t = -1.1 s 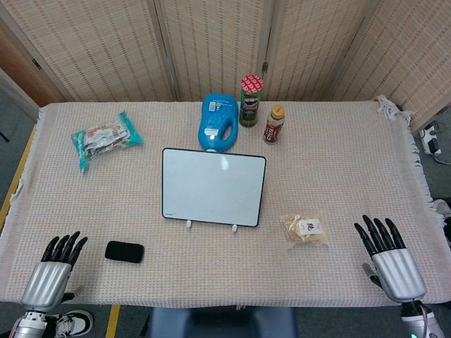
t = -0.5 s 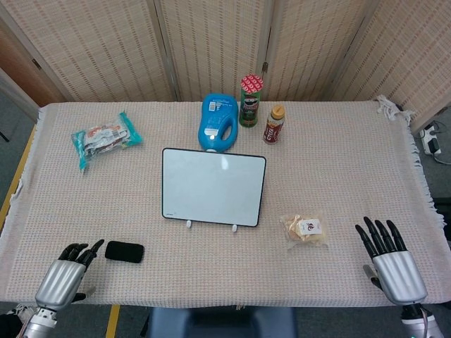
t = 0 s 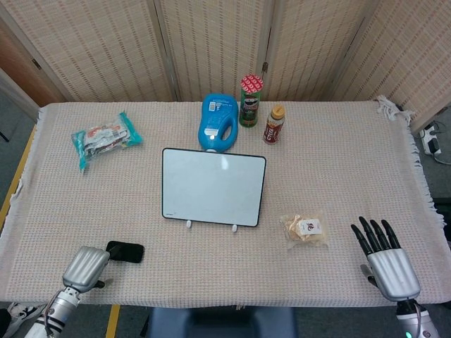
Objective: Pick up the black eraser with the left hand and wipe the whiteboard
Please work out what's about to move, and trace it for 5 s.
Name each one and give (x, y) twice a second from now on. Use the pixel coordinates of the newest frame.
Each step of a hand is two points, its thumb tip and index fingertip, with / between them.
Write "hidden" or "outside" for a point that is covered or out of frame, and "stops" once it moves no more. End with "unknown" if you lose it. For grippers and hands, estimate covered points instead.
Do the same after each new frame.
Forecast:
black eraser: (125, 252) (125, 252) (125, 252) (125, 251) (138, 237) (164, 219) (189, 206) (194, 204) (196, 204) (197, 202) (197, 201)
left robot hand: (104, 284)/(120, 247) (116, 270)/(130, 240) (118, 268)/(133, 240) (120, 264)/(131, 239) (134, 254)/(143, 226) (164, 237)/(169, 210) (195, 221)/(197, 198) (199, 219)/(202, 195) (202, 220)/(204, 196) (202, 218)/(205, 194) (204, 220)/(209, 196)

